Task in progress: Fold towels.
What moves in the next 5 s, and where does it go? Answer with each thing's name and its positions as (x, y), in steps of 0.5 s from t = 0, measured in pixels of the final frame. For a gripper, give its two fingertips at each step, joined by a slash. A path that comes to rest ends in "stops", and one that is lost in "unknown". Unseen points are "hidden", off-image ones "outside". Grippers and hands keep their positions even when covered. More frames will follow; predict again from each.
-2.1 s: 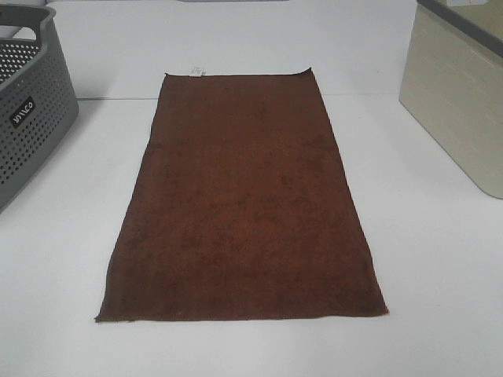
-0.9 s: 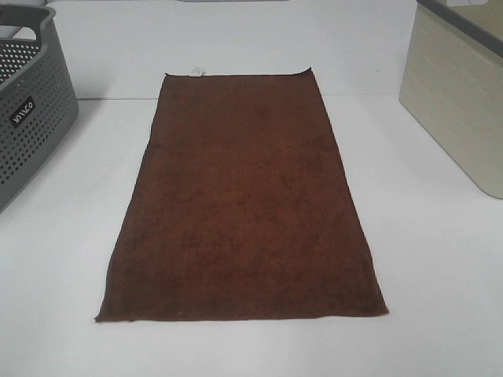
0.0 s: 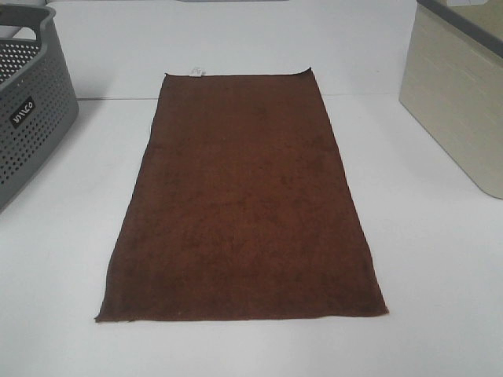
left gripper: outside outside outside outside outside (37, 224)/(14, 244) (101, 259)/(63, 280) (134, 267)/(99, 285) (151, 264)/(126, 276) (139, 268)/(134, 272) (121, 287)/(117, 291)
right gripper: outside outside outside outside (501, 247)/(501, 265) (450, 258)/(501, 277) (400, 263)/(471, 283) (363, 263)/(422, 280) (337, 264)/(378, 275) (341, 269)/(360, 273) (360, 284)/(366, 287)

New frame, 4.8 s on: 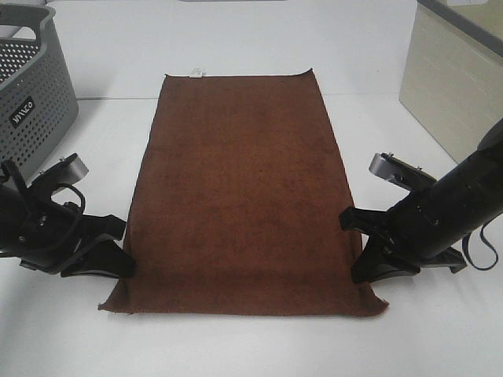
brown towel: (242, 207) (233, 232) (234, 244) (234, 195) (232, 176) (230, 162) (230, 155) stops
left gripper: (134, 268)/(130, 272) (103, 316)/(98, 320) (93, 327)/(89, 333) (113, 199)/(109, 204) (128, 149)/(124, 153) (143, 107)/(138, 111) (158, 89)/(141, 96) (174, 90)/(136, 104) (164, 115)/(120, 131) (152, 142)/(104, 160) (142, 166)/(92, 185)
right gripper: (354, 274)/(359, 276) (371, 298)/(377, 302) (380, 315)/(387, 319) (352, 200)/(357, 205) (330, 149)/(335, 152) (309, 106)/(314, 108) (297, 88)/(315, 91) (293, 94)/(334, 98) (297, 113)/(343, 122) (303, 133)/(352, 147) (307, 152)/(358, 169)

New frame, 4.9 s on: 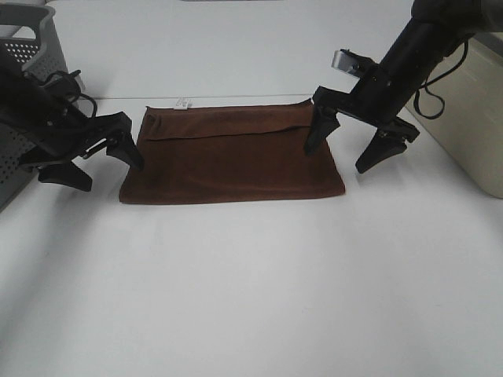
brown towel: (232, 156) (232, 156) (232, 156) (232, 158) (236, 196) (236, 213) (237, 178) (237, 171) stops
left gripper: (141, 166)/(90, 185) (148, 170)/(108, 183) (155, 174)/(126, 180) (147, 188)/(140, 190) (133, 229)/(128, 229) (125, 237)/(120, 239) (138, 163)/(132, 166) (136, 153)/(131, 156) (149, 149)/(119, 161) (157, 155)/(119, 170) (154, 165)/(130, 175)
right gripper: (307, 151)/(359, 169) (303, 159)/(347, 170) (299, 168)/(336, 172) (317, 175)/(325, 173) (335, 223)/(342, 221) (342, 240)/(348, 239) (333, 167)/(339, 167) (326, 156)/(331, 156) (311, 151)/(342, 158) (303, 146)/(352, 159) (303, 144)/(353, 157)

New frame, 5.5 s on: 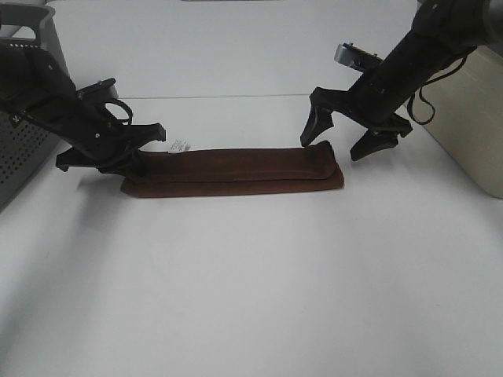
brown towel: (233, 171) (204, 165) (220, 164) (235, 165) stops
left gripper: (145, 174)/(140, 177) (118, 125)/(113, 128) (188, 113)/(181, 115) (254, 114)/(233, 122) (225, 92)/(194, 102) (192, 92)/(155, 100) (164, 104)/(126, 109) (155, 92)/(116, 95) (124, 25)/(79, 23) (26, 27)/(0, 19) outside
right gripper: (303, 144)/(353, 157) (303, 145)/(354, 160) (306, 129)/(357, 145) (302, 118)/(353, 136) (275, 96)/(320, 126) (241, 107)/(280, 143) (223, 132)/(259, 166) (262, 125)/(304, 150) (305, 79)/(358, 100) (378, 12)/(446, 24) outside

